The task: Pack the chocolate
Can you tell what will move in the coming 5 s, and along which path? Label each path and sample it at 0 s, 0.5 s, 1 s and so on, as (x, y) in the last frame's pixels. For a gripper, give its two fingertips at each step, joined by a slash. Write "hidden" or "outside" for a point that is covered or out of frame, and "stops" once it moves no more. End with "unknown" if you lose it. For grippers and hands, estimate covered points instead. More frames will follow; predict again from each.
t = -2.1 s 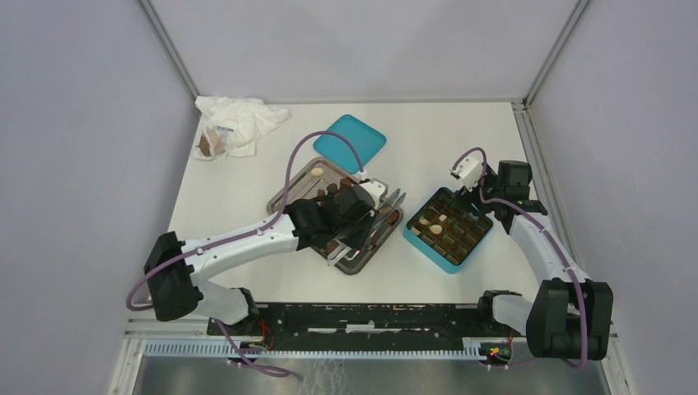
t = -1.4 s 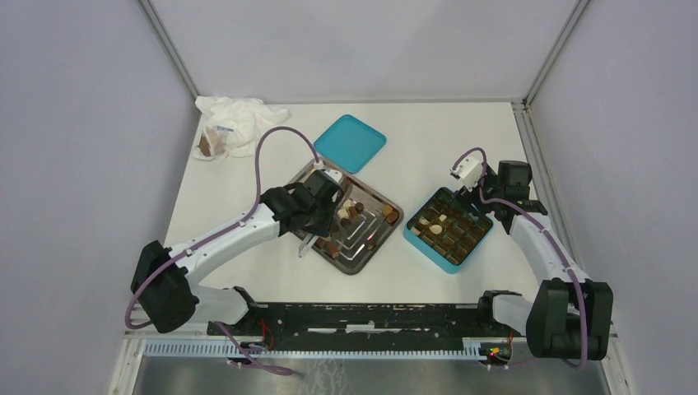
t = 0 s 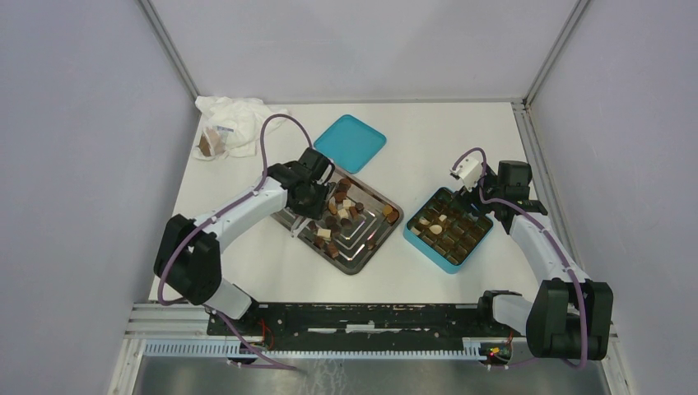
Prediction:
metal tongs: (315, 208) (313, 207) (311, 206) (350, 233) (379, 249) (387, 251) (389, 251) (389, 251) (380, 240) (356, 234) (351, 234)
brown chocolate piece: (333, 188) (333, 183) (334, 179) (391, 208) (424, 230) stops
robot's left gripper: (306, 214)/(318, 218) (307, 214)/(317, 217) (308, 212)/(318, 215) (344, 236)/(351, 242) (374, 258)/(381, 265) (384, 255)/(391, 263) (382, 255)/(390, 262) (383, 254)/(391, 263) (378, 244)/(384, 249) (350, 240)/(356, 244) (347, 240)/(352, 243)
robot's right gripper: (464, 204)/(480, 186) (464, 204)/(480, 186) (464, 204)/(480, 186) (463, 204)/(480, 186) (463, 203)/(479, 185) (463, 203)/(479, 185) (463, 203)/(479, 185) (463, 203)/(479, 185) (466, 208)/(483, 193) (469, 209)/(478, 200) (473, 203)/(473, 203)

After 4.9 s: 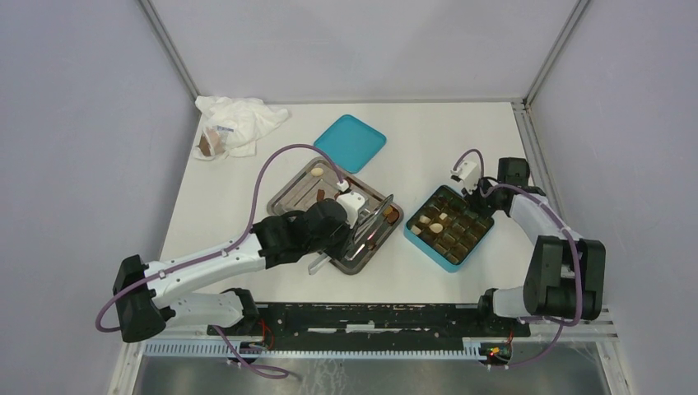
metal tongs: (351, 235) (349, 232) (343, 232) (331, 228) (320, 218) (320, 210) (321, 204) (322, 207) (322, 207) (319, 209) (333, 214)
dark chocolate piece: hidden hidden hidden hidden (342, 188) (342, 188) (342, 188) (342, 188) (342, 187) (341, 184) (363, 185)
robot's left gripper: (347, 240)/(352, 244) (346, 237)/(351, 241) (341, 238)/(346, 242) (327, 231)/(333, 234) (317, 229)/(323, 232) (314, 213)/(323, 216) (317, 208)/(328, 211) (317, 212)/(328, 216) (319, 214)/(328, 217) (313, 213)/(322, 216) (329, 221)/(337, 224)
robot's right gripper: (471, 206)/(471, 206) (478, 189)/(478, 189) (476, 201)/(476, 201) (473, 193)/(494, 175) (440, 203)/(456, 180) stops

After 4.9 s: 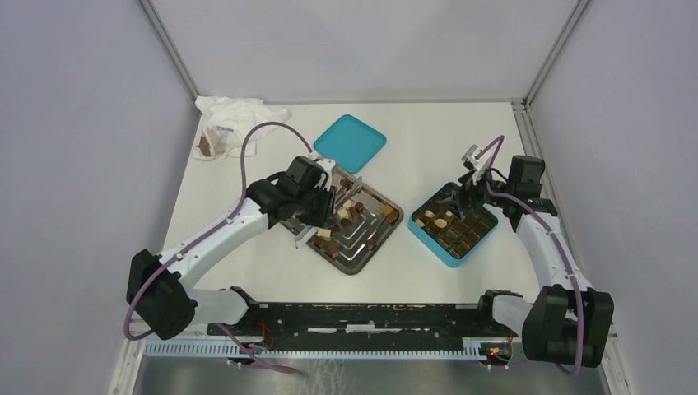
metal tongs: (328, 213) (372, 224) (420, 235) (438, 231) (444, 229) (442, 230) (441, 230) (420, 230) (388, 225) (354, 217) (343, 227)
dark chocolate piece: (357, 183) (411, 196) (462, 208) (474, 205) (477, 206) (472, 208) stops
robot's left gripper: (325, 220)/(333, 223) (369, 232)/(376, 236) (420, 244)/(426, 249) (439, 240)/(447, 245) (436, 238)/(443, 243) (435, 238)/(442, 244) (433, 237)/(442, 244) (426, 235)/(434, 241) (382, 232)/(390, 237) (348, 223)/(357, 227) (336, 233)/(346, 237)
robot's right gripper: (441, 201)/(458, 180) (463, 180)/(492, 173) (491, 171)/(524, 178) (493, 171)/(526, 178) (493, 170)/(525, 178) (491, 170)/(524, 176) (491, 170)/(523, 177) (489, 170)/(521, 176) (462, 180)/(491, 173) (449, 190)/(473, 175) (449, 191)/(472, 176)

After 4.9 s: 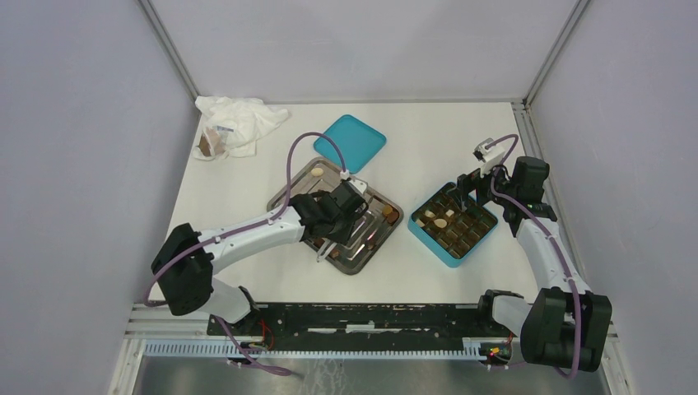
metal tongs: (344, 227) (341, 228) (340, 227) (341, 226) (349, 228) (371, 232) (393, 237) (421, 239) (435, 240) (434, 239) (428, 238)
round dark chocolate piece: hidden hidden hidden hidden hidden hidden (440, 212) (461, 214) (472, 216) (468, 217) (465, 219)
robot's left gripper: (337, 232)/(347, 236) (333, 232)/(344, 237) (331, 231)/(342, 236) (332, 232)/(341, 236) (333, 231)/(341, 235) (345, 229)/(353, 232) (383, 241)/(390, 246) (423, 248)/(430, 254) stops
robot's right gripper: (449, 191)/(472, 176) (449, 191)/(472, 176) (449, 191)/(472, 176) (449, 192)/(472, 177) (448, 192)/(472, 177) (449, 192)/(473, 177) (464, 183)/(492, 174) (476, 175)/(508, 171) stops

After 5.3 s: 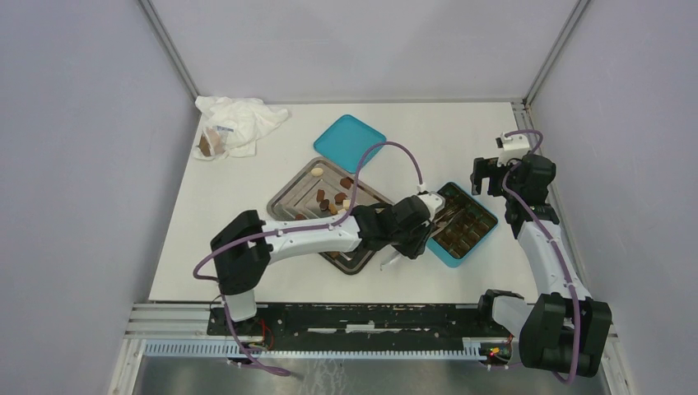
metal tongs: (422, 238) (392, 232) (358, 230) (341, 230) (338, 233) (336, 240) (336, 244) (336, 245) (336, 241) stops
robot's left gripper: (415, 245)/(422, 250) (386, 240)/(394, 245) (347, 236)/(356, 241) (330, 235)/(341, 239) (330, 240)/(342, 244) (327, 246)/(339, 250) (328, 248)/(338, 251) (329, 249)/(337, 252) (331, 244)/(338, 247) stops
robot's right gripper: (472, 175)/(504, 170) (464, 179)/(493, 170) (460, 182)/(487, 171) (459, 183)/(487, 171) (459, 183)/(486, 171) (459, 183)/(486, 171) (459, 183)/(486, 171) (458, 183)/(486, 171) (462, 190)/(488, 175) (477, 200)/(495, 190) (477, 209)/(488, 203)

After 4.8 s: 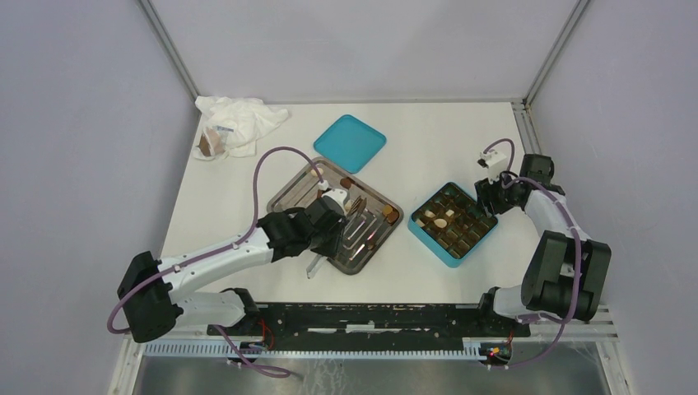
metal tongs: (337, 238) (340, 239) (349, 234) (377, 245) (388, 249) (399, 248) (406, 245) stops
brown chocolate piece: (360, 203) (368, 205) (382, 198) (418, 215) (434, 221) (446, 221) (448, 217) (442, 222) stops
robot's left gripper: (333, 244)/(341, 247) (339, 245)/(347, 248) (348, 242)/(355, 245) (375, 252)/(381, 257) (385, 256)/(390, 262) (393, 256)/(398, 263) (402, 251)/(408, 258) (403, 255)/(408, 261) stops
robot's right gripper: (477, 207)/(490, 199) (478, 208)/(480, 207) (480, 199)/(480, 199) (475, 197)/(475, 197) (474, 194)/(474, 194) (472, 194)/(472, 194) (474, 200)/(474, 200) stops

